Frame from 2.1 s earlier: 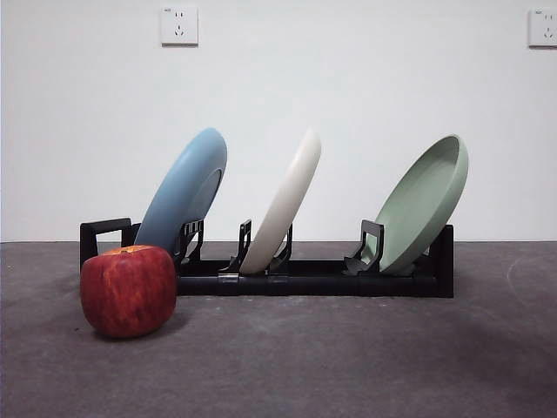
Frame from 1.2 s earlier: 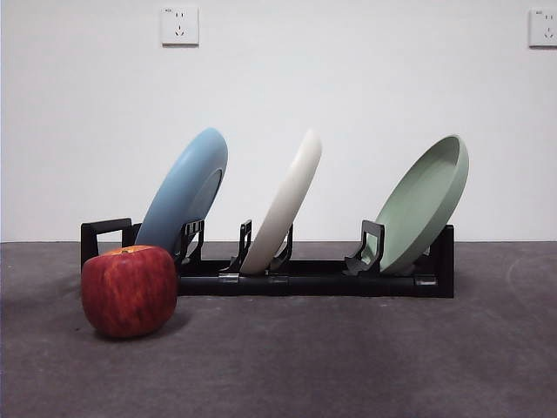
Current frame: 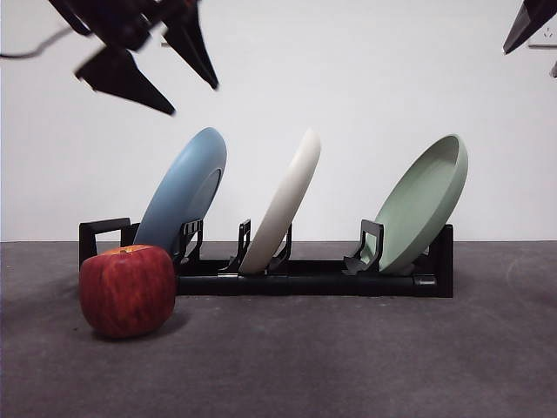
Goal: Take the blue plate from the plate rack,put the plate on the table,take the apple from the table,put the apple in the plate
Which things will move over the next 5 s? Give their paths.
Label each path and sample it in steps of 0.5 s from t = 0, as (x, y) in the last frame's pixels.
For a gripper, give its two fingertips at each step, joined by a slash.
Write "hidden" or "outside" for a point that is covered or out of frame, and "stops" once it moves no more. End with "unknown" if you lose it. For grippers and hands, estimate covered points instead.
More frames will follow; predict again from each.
blue plate: (181, 199) (180, 198) (193, 111) (182, 15) (242, 114) (339, 283) (354, 329) stops
left gripper: (173, 113)/(217, 88) (199, 148)/(220, 146) (212, 64)/(228, 68) outside outside (416, 315)/(426, 334) (392, 221)/(442, 239) (359, 85)/(440, 94) outside outside outside
right gripper: (505, 53)/(552, 76) (505, 53)/(552, 76) (505, 53)/(552, 76) (505, 53)/(552, 76) (505, 53)/(552, 76) (505, 53)/(552, 76) (496, 46)/(541, 73) (463, 42)/(487, 57) (342, 66)/(372, 72) (150, 106)/(230, 129) (74, 247)/(170, 241)

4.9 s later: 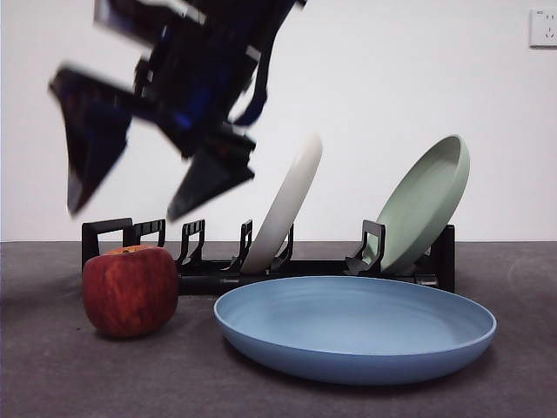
red apple: (129, 291) (130, 287) (173, 85) (384, 20) (366, 223) (343, 289) (337, 289) stops
left gripper: outside outside outside outside outside outside outside outside outside (83, 48)/(89, 40) (71, 68)/(77, 59)
right gripper: (72, 214)/(170, 219) (78, 321)/(170, 292) (113, 102)/(209, 110) (338, 33)/(424, 35) (317, 247)/(402, 232) (300, 316)/(381, 296) (297, 300)/(381, 286) outside outside (420, 80)/(424, 87) (417, 114)/(423, 122)

